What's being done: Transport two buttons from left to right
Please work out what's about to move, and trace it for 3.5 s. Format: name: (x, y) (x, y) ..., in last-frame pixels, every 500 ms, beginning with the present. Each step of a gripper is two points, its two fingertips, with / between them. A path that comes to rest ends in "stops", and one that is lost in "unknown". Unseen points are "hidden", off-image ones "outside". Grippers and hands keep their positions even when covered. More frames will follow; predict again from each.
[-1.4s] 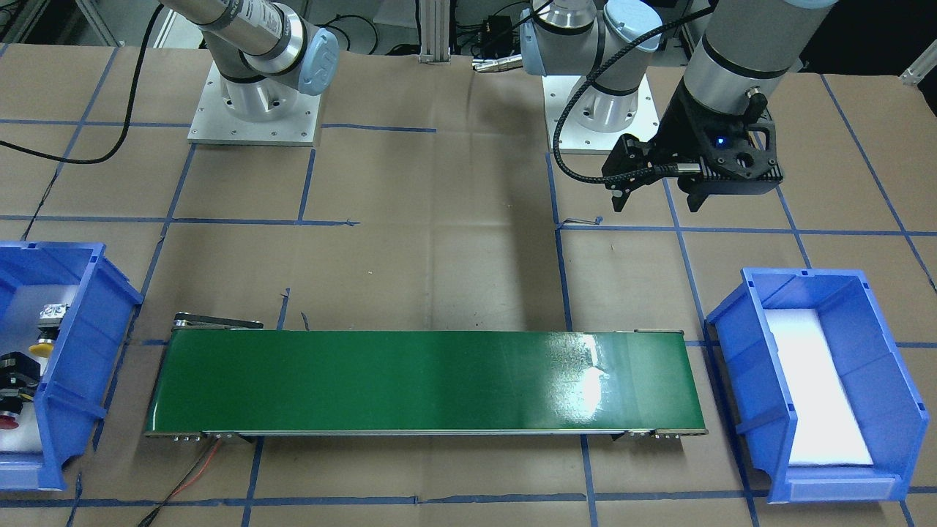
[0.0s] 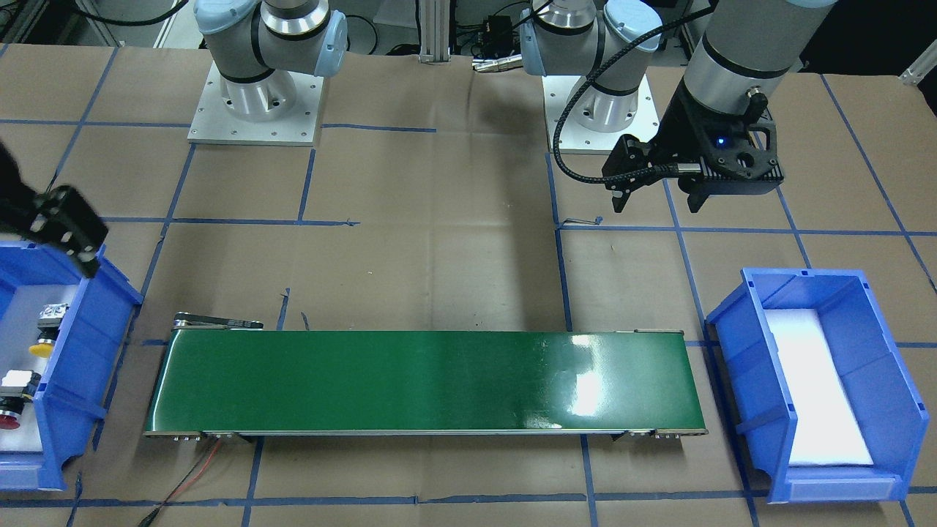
robot's right gripper: (92, 275)/outside (202, 198)/(116, 193) (247, 151)/(169, 144) (259, 166)/(184, 158) stops

